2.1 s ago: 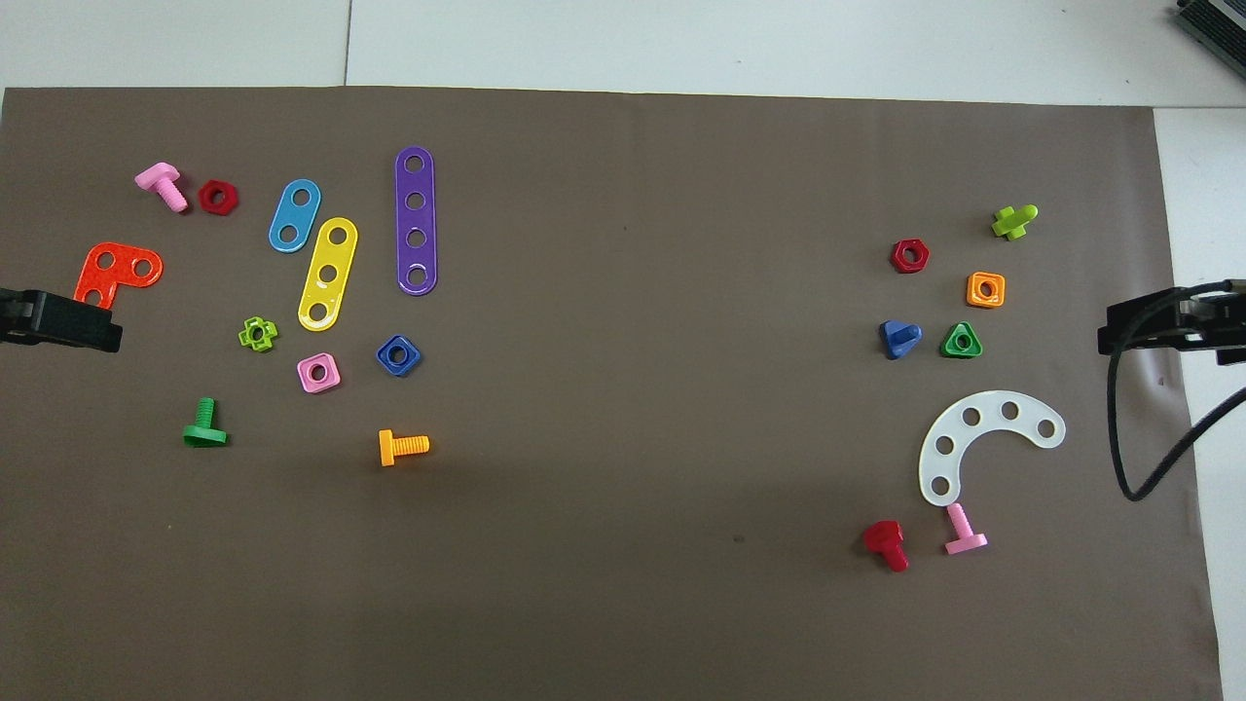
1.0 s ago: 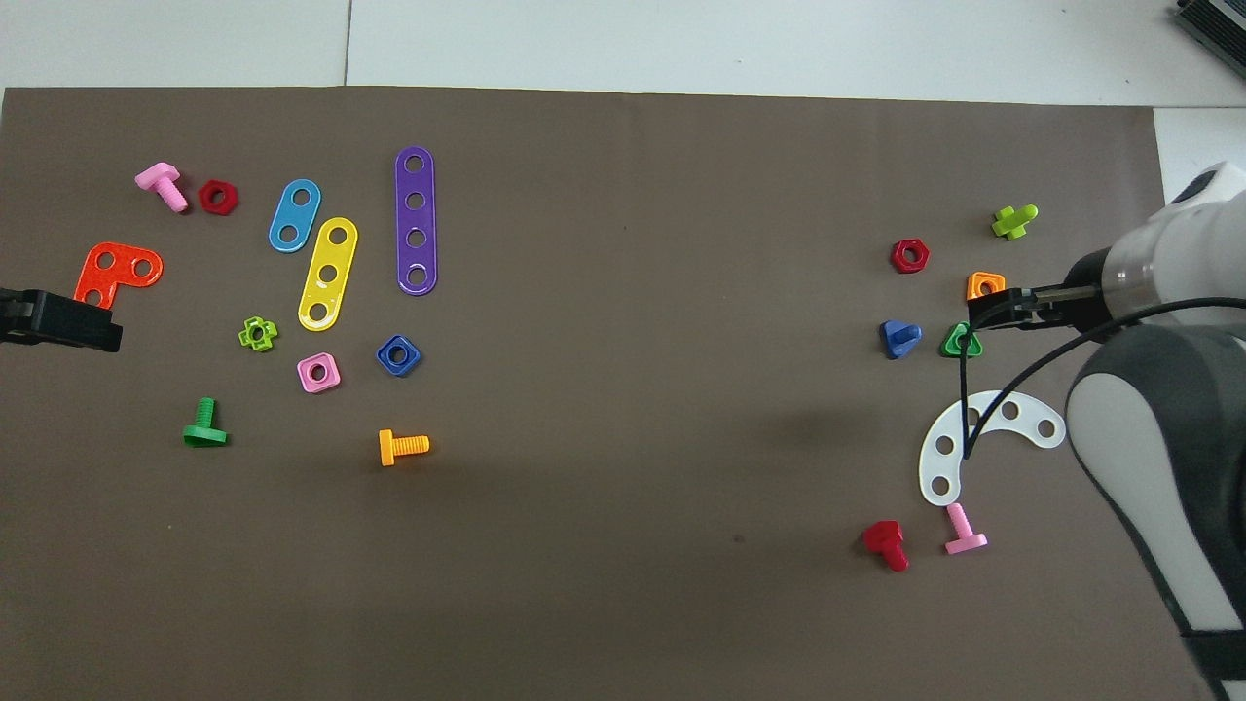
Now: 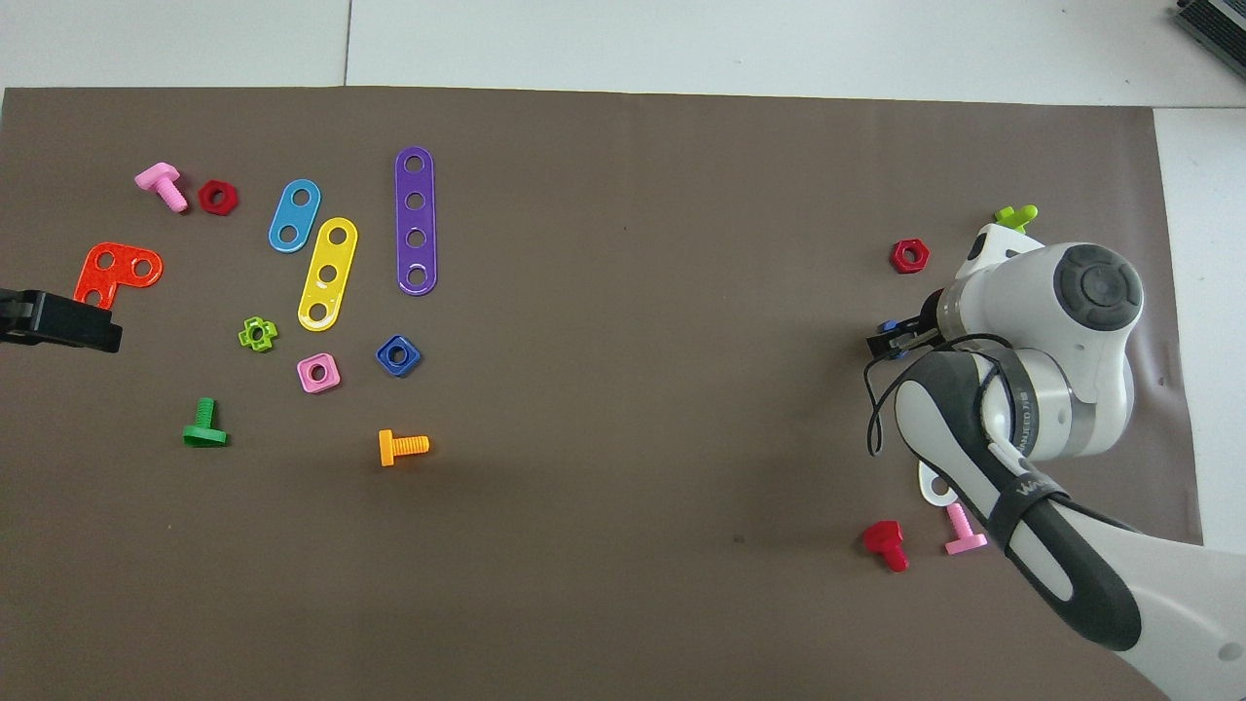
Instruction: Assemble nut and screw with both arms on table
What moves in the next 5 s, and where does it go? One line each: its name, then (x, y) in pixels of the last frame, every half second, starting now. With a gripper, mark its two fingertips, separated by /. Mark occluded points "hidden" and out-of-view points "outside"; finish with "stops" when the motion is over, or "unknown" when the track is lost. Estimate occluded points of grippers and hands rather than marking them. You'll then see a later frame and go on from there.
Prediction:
blue triangle-head screw: (899, 339) (898, 337) (899, 332) (896, 327) (896, 325) (896, 327) (893, 327) (892, 324) (851, 312) hidden hidden
robot's right gripper: (931, 319)/(879, 341) (915, 334)/(888, 346) (910, 339)/(898, 344) (905, 338)/(904, 338) (921, 331)/(889, 340) (925, 315)/(881, 328) (915, 321)/(881, 331) (904, 324)/(891, 328) (883, 298)/(867, 300) (676, 352)/(660, 350) (598, 390)/(584, 388)

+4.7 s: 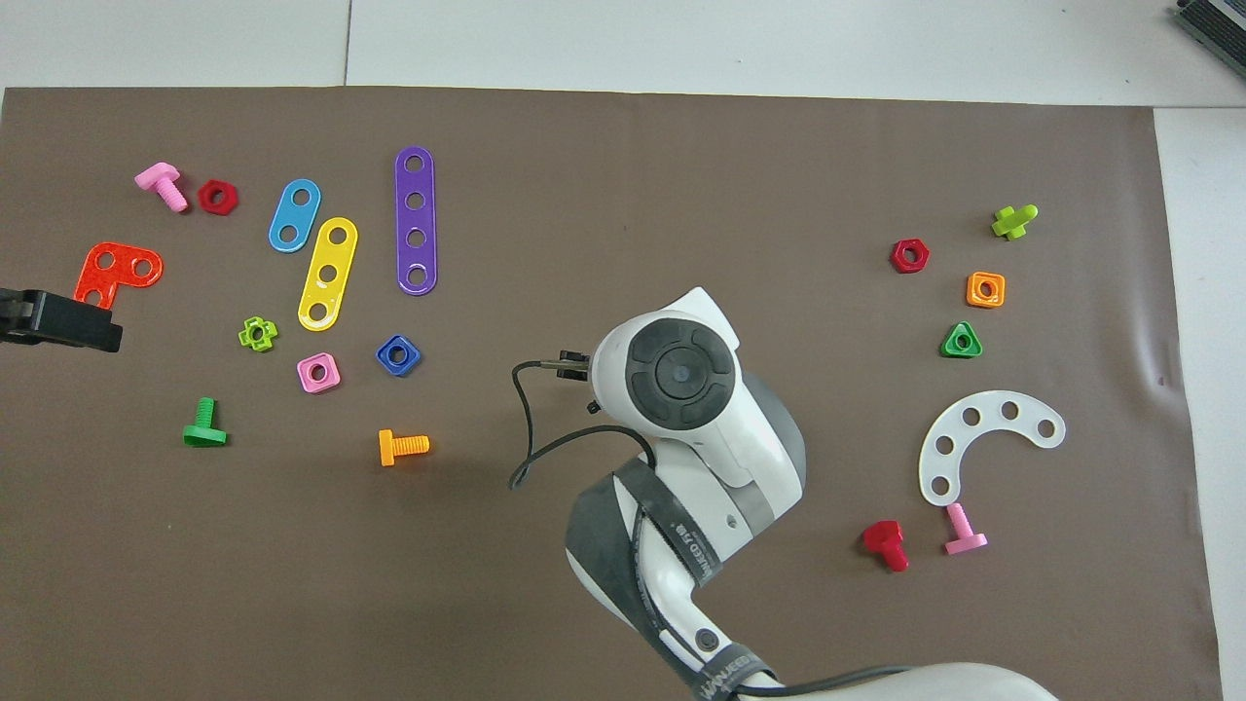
robot's left gripper: (104, 336)/outside (104, 336)/outside (104, 336)/outside (133, 338)/(26, 327) (253, 329)/(160, 318) (357, 332)/(280, 322) (407, 342)/(340, 333) (426, 344)/(365, 335) (424, 347)/(371, 339) (420, 348)/(376, 342) (411, 333)/(372, 328)
robot's right gripper: (620, 374)/(604, 372) (600, 391)/(583, 388) (653, 360)/(583, 343) (891, 292)/(804, 275) (1126, 344)/(1029, 335) (1229, 347)/(1118, 335) (1224, 348)/(1108, 339) (1204, 351)/(1089, 346) stops

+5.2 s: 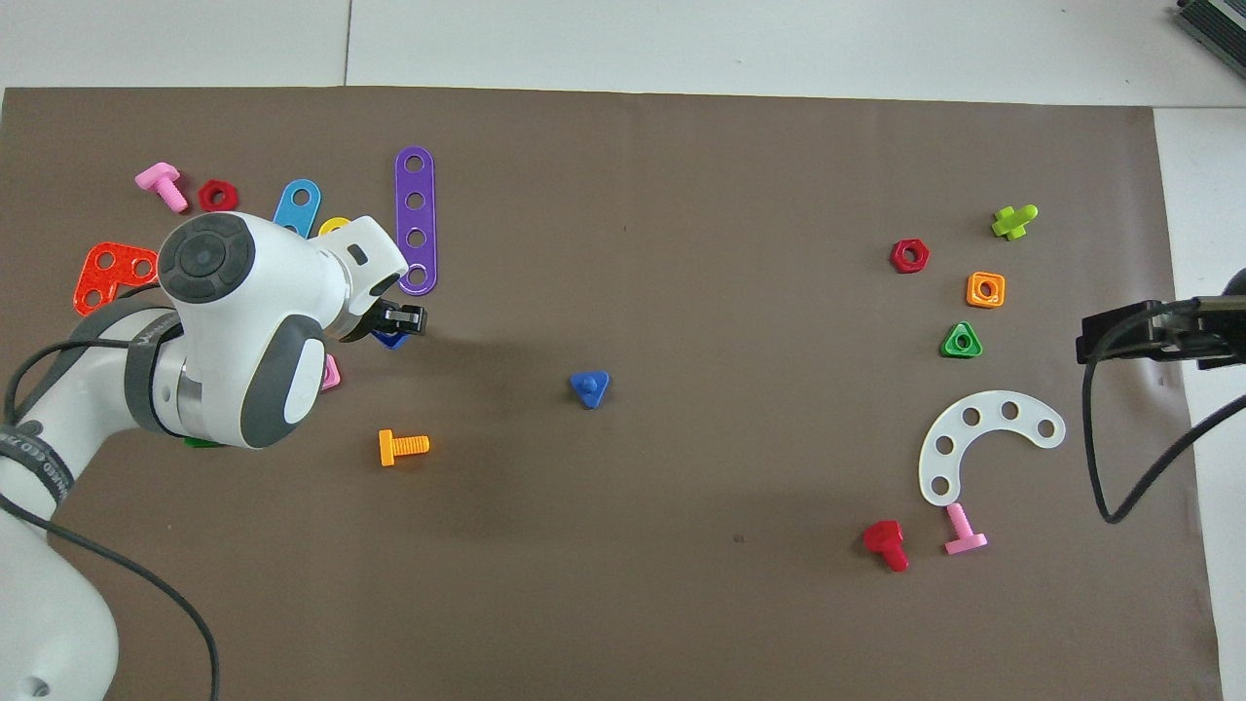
blue square nut: (389, 329) (466, 331) (546, 338) hidden hidden hidden hidden hidden (590, 384) stops
robot's left gripper: (408, 319)/(368, 314) (477, 311)/(435, 310) (561, 323)/(518, 324) (602, 349)/(559, 348) (605, 364)/(563, 361) (605, 369)/(563, 366) (608, 377)/(565, 372) (617, 374)/(546, 367) (543, 362)/(465, 353) (434, 332)/(351, 320) (271, 335)/(175, 323)

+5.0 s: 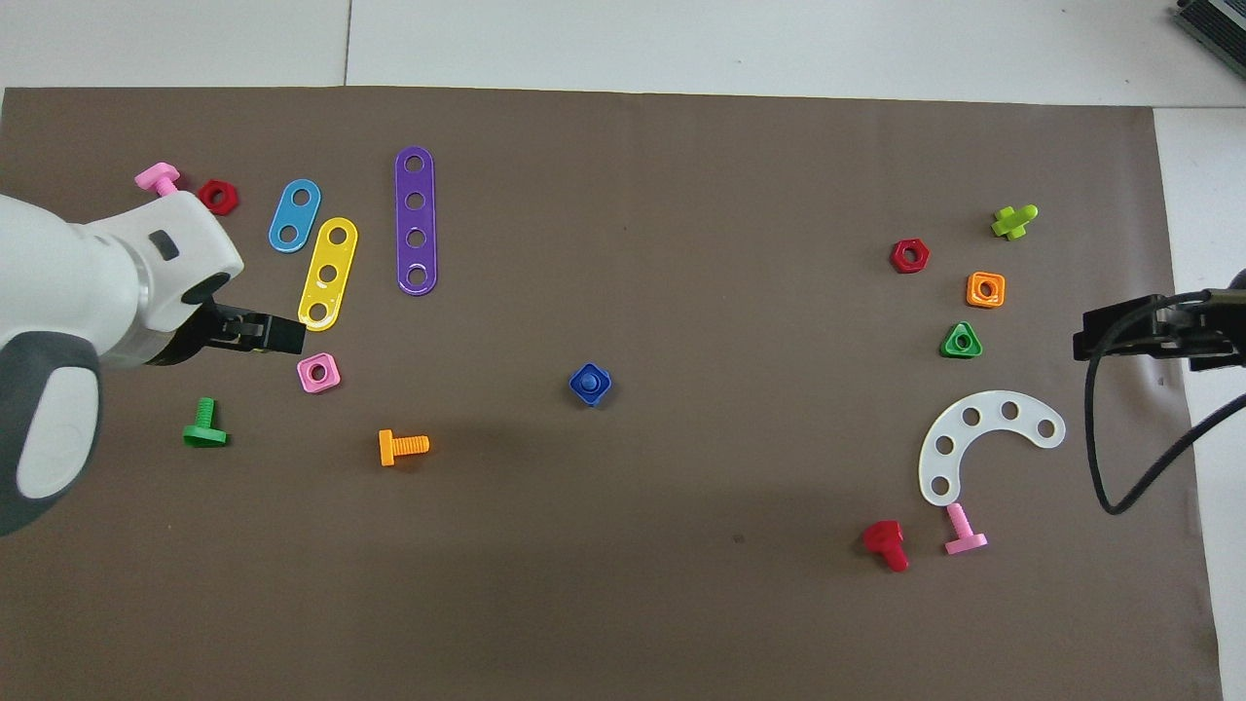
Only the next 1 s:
robot's left gripper: (280, 335)/(186, 323) (151, 311)/(39, 302) (125, 315)/(9, 305)

